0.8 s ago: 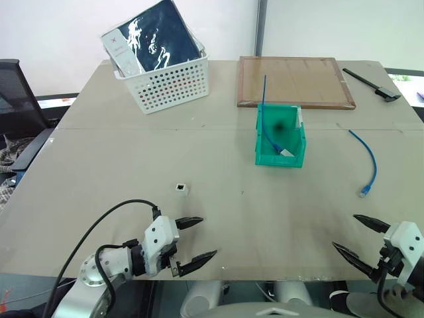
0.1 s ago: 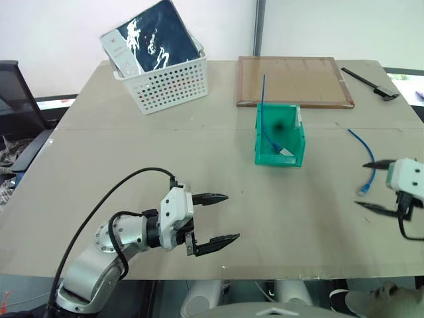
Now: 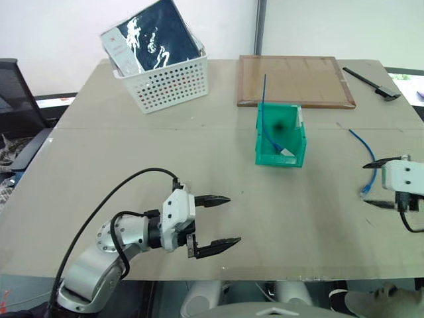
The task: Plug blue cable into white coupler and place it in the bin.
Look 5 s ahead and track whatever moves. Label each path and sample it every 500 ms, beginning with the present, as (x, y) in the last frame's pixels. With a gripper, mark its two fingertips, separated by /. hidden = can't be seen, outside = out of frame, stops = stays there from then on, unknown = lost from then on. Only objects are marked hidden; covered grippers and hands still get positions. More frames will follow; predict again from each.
blue network cable: (372, 162) (372, 162) (341, 172) (305, 177) (303, 177) (303, 177) (308, 180) (324, 154) (325, 141) stops
white coupler: (182, 189) (182, 189) (180, 190) hidden hidden hidden hidden hidden hidden hidden (172, 193)
left gripper: (231, 199)/(241, 238) (229, 206)/(238, 246) (227, 202)/(237, 241) (222, 191)/(235, 225) (240, 181)/(250, 212) (259, 178)/(266, 201) (274, 181)/(277, 192) (281, 161)/(282, 168) (276, 152)/(278, 160) (274, 153)/(276, 161) (209, 148)/(219, 165)
right gripper: (362, 168)/(363, 201) (356, 172)/(369, 195) (316, 181)/(322, 194) (274, 184)/(274, 189) (310, 188)/(302, 212) (338, 198)/(320, 227) (340, 206)/(315, 226) (311, 178)/(291, 183) (284, 152)/(276, 155) (280, 148)/(275, 152) (280, 152)/(276, 155)

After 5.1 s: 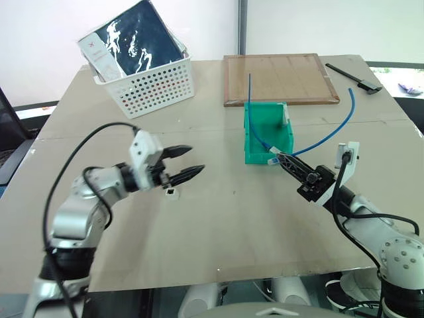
blue network cable: (324, 138) (319, 138) (321, 141) (321, 129) (286, 111) (256, 121) (245, 126) (244, 128) (235, 134) (227, 142) (214, 123)
white coupler: (172, 193) (175, 192) (174, 191) (207, 185) (256, 177) (251, 182) (251, 182) (252, 183) (253, 183) (251, 185) (249, 167)
left gripper: (193, 147)/(205, 166) (166, 179)/(177, 197) (177, 185)/(182, 196) (213, 183)/(216, 191) (260, 176)/(264, 184) (255, 180)/(258, 188) (255, 181)/(258, 189) (255, 182)/(258, 189) (256, 182)/(259, 189) (254, 183)/(257, 190) (254, 167)/(258, 173)
right gripper: (280, 152)/(276, 156) (277, 154)/(273, 157) (278, 157)/(274, 160) (277, 162)/(273, 166) (266, 162)/(263, 168) (255, 166)/(253, 172) (250, 170)/(249, 176) (250, 171)/(250, 177) (251, 173)/(251, 179) (248, 174)/(249, 181) (279, 142)/(267, 172)

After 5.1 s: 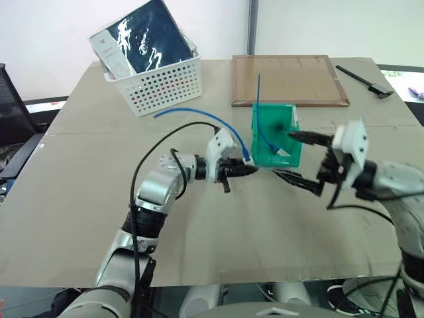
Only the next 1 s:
blue network cable: (211, 118) (246, 69) (256, 110)
white coupler: (248, 162) (280, 120) (277, 143)
left gripper: (254, 162)/(258, 169) (286, 122)/(290, 127) (282, 121)/(286, 125)
right gripper: (288, 134)/(272, 170) (334, 175)/(299, 191) (345, 172)/(307, 185)

